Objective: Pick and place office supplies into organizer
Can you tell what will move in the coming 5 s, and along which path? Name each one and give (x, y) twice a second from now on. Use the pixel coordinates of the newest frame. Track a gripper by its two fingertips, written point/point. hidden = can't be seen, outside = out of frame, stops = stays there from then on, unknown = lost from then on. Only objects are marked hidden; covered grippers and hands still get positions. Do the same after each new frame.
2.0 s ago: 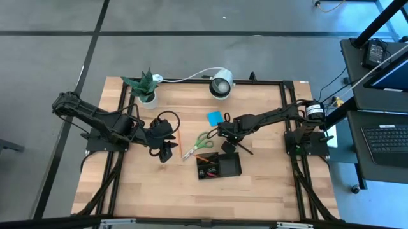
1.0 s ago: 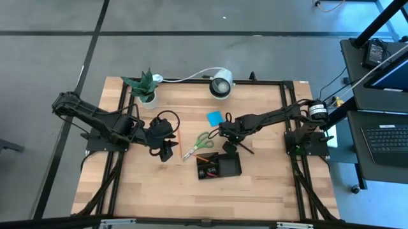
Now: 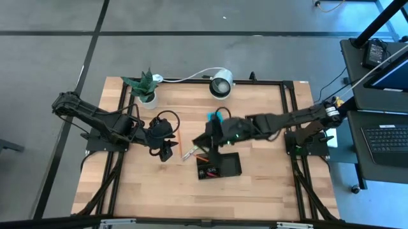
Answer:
black pen: (204, 150) (201, 157) (203, 158) hidden hidden hidden (207, 155) stops
robot's left gripper: (176, 137)/(178, 143) (175, 137)/(178, 143) (175, 137)/(177, 143) (175, 137)/(177, 143) (175, 137)/(178, 143) (175, 137)/(178, 143) (176, 139)/(176, 146) (181, 137)/(181, 143) (176, 145)/(180, 148) (178, 149)/(182, 151) (177, 152)/(181, 154)
robot's right gripper: (194, 143)/(194, 141) (190, 154)/(191, 152) (193, 157)/(193, 155) (199, 158)/(199, 157) (201, 159)/(202, 157) (201, 163)/(201, 157) (221, 153)/(221, 147) (228, 150)/(228, 145) stops

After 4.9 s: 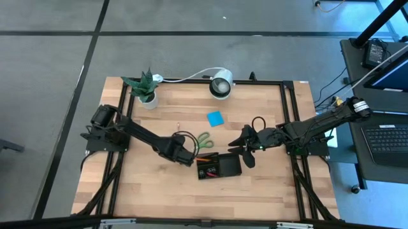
orange pencil: (180, 141) (180, 145) (180, 149) (180, 152) hidden hidden (178, 188) (196, 194) (205, 197) stops
second orange pencil: (198, 159) (198, 159) (198, 160) (196, 161) (193, 163) (190, 164) stops
robot's left gripper: (177, 151)/(182, 154) (175, 153)/(179, 155) (174, 158)/(174, 158) (158, 171)/(158, 171) (144, 187)/(144, 187) (146, 187)/(146, 187) (161, 188)/(161, 188) (176, 190)/(176, 191) (185, 196)/(185, 196) stops
robot's right gripper: (228, 151)/(228, 146) (228, 151)/(228, 146) (228, 151)/(228, 146) (228, 151)/(228, 146) (228, 151)/(228, 146) (228, 151)/(228, 146) (231, 162)/(230, 157) (232, 182)/(231, 176) (230, 198)/(229, 194) (224, 203)/(224, 199) (224, 204)/(223, 197)

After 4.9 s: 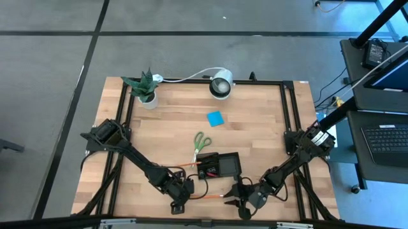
orange pencil: (207, 197) (207, 197) (207, 197) (207, 197) (207, 197) (207, 197) (207, 197) (207, 196) (207, 195) (217, 182) (225, 161)
robot's left gripper: (185, 196)/(185, 196) (185, 196)/(185, 196) (185, 196)/(185, 196) (185, 196)/(185, 196) (185, 196)/(185, 196) (185, 196)/(185, 196) (185, 196)/(185, 196) (186, 197)/(186, 198) (180, 196)/(180, 202) (172, 192)/(173, 197) (169, 191)/(169, 196)
robot's right gripper: (224, 204)/(223, 198) (223, 205)/(221, 195) (222, 203)/(221, 193) (222, 200)/(221, 191) (223, 199)/(222, 193) (223, 198)/(222, 194) (222, 197)/(222, 195) (222, 197)/(222, 196) (224, 195)/(224, 194) (233, 182)/(233, 181) (248, 154)/(248, 153)

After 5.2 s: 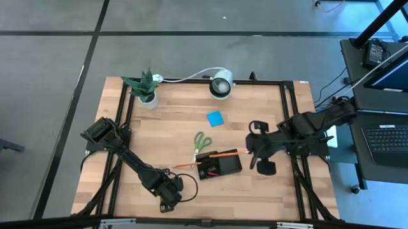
orange pencil: (228, 154) (221, 155) (214, 157) stops
robot's left gripper: (169, 191)/(169, 196) (169, 190)/(170, 195) (170, 189)/(171, 195) (170, 189)/(171, 194) (170, 187)/(171, 193) (172, 172)/(174, 177) (173, 165)/(175, 173) (177, 163)/(179, 170) (178, 164)/(180, 169) (179, 167)/(179, 168) (182, 163)/(182, 163)
robot's right gripper: (249, 154)/(249, 152) (239, 153)/(238, 152) (231, 154)/(231, 153) (228, 155)/(228, 153) (229, 154)/(228, 150) (237, 146)/(236, 142) (248, 146)/(247, 141) (255, 143)/(253, 138) (256, 144)/(254, 139) (256, 144)/(255, 140) (251, 141)/(251, 137)

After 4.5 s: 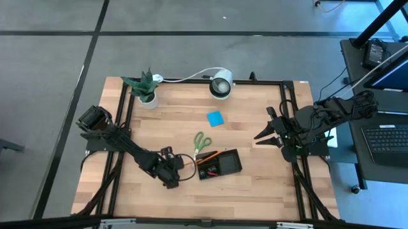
second orange pencil: (187, 164) (180, 163) (173, 163) (166, 162) (164, 172) (163, 173) (169, 166) (171, 162) stops
robot's left gripper: (179, 167)/(179, 168) (183, 161)/(183, 162) (192, 135)/(192, 136) (188, 157)/(188, 158) (187, 168)/(186, 169) (192, 168)/(191, 169) (194, 163)/(194, 164) (198, 155)/(198, 156) (198, 155)/(198, 156) (198, 155)/(198, 156) (199, 152)/(199, 157)
robot's right gripper: (256, 144)/(255, 139) (251, 142)/(250, 137) (215, 155)/(215, 150) (212, 175)/(209, 170) (205, 171)/(203, 166) (204, 171)/(200, 158) (204, 164)/(200, 148) (202, 164)/(199, 149) (202, 161)/(200, 152) (201, 157)/(201, 155) (201, 157)/(200, 155)

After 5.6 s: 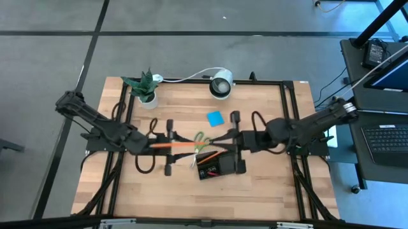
second orange pencil: (178, 144) (222, 144) (218, 148) (215, 152) (212, 157) stops
robot's left gripper: (196, 142)/(196, 152) (172, 152)/(172, 160) (172, 150)/(173, 157) (172, 150)/(173, 157) (172, 149)/(173, 156) (176, 144)/(178, 151) (183, 151)/(187, 156) (190, 162)/(194, 166) (190, 158)/(194, 162) stops
robot's right gripper: (209, 144)/(209, 142) (241, 141)/(241, 140) (231, 148)/(231, 147) (224, 153)/(224, 152) (223, 155)/(222, 152) (222, 150)/(221, 141) (232, 142)/(232, 133) stops

